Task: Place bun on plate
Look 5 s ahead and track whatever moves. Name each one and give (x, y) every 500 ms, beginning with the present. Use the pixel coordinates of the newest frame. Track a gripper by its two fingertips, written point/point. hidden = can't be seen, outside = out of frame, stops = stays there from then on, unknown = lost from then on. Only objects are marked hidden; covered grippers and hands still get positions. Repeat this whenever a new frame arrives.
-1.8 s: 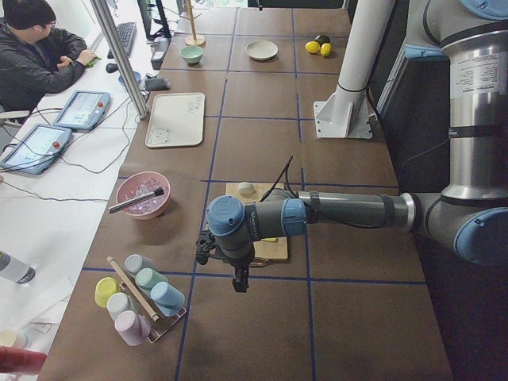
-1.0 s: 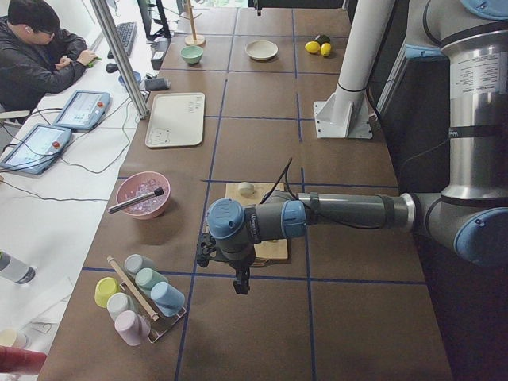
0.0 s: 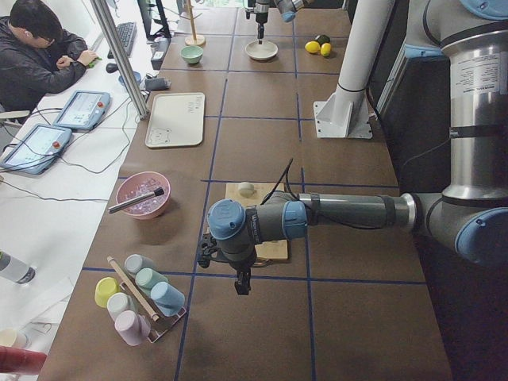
cream round plate: (261, 50) (261, 50) (259, 55) (256, 60) (253, 71) (251, 93) (250, 107) (252, 112) (255, 116) stops
robot's left gripper: (248, 289)/(251, 259) (248, 288)/(251, 259) (248, 288)/(251, 259) (248, 288)/(251, 259) (249, 288)/(252, 259) (249, 288)/(252, 259) (249, 287)/(253, 258) (249, 286)/(252, 257) (247, 283)/(252, 254) (238, 274)/(244, 246) (216, 259)/(227, 233)
robot's right gripper: (260, 44)/(259, 38) (262, 45)/(261, 43) (261, 44)/(261, 44) (256, 47)/(256, 47) (253, 63)/(253, 63) (250, 84)/(250, 84) (255, 101)/(256, 101) (257, 103)/(258, 100) (248, 81)/(251, 73) (239, 53)/(238, 45) (242, 23)/(238, 15)

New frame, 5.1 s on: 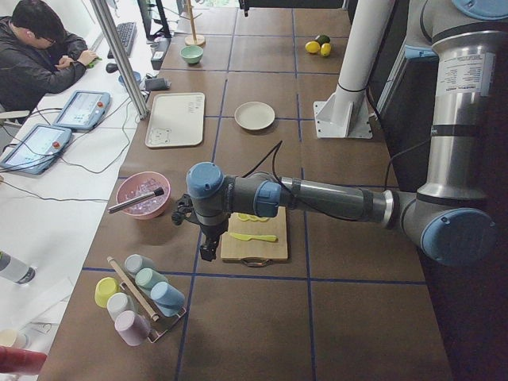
white bun: hidden hidden hidden (246, 189) (246, 189) (246, 189) (246, 189) (246, 179) (248, 150) (249, 120) (251, 117)
robot's left gripper: (213, 258)/(225, 232) (209, 254)/(222, 228) (205, 241)/(218, 218) (220, 217)/(226, 196) (235, 196)/(238, 177) (248, 196)/(250, 179) (249, 198)/(251, 184) (248, 189)/(249, 186) (246, 154)/(246, 153) (252, 122)/(252, 121) (256, 118)/(255, 116)
robot's right gripper: (246, 17)/(242, 10) (261, 6)/outside stops

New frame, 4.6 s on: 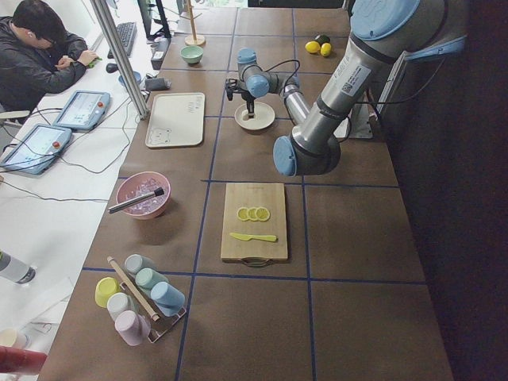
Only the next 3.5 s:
robot's left gripper: (252, 119)/(252, 118) (257, 119)/(256, 116) (256, 121)/(255, 113) (249, 125)/(250, 112) (238, 147)/(244, 132) (219, 194)/(230, 174) (213, 268)/(222, 240) (222, 313)/(228, 281)

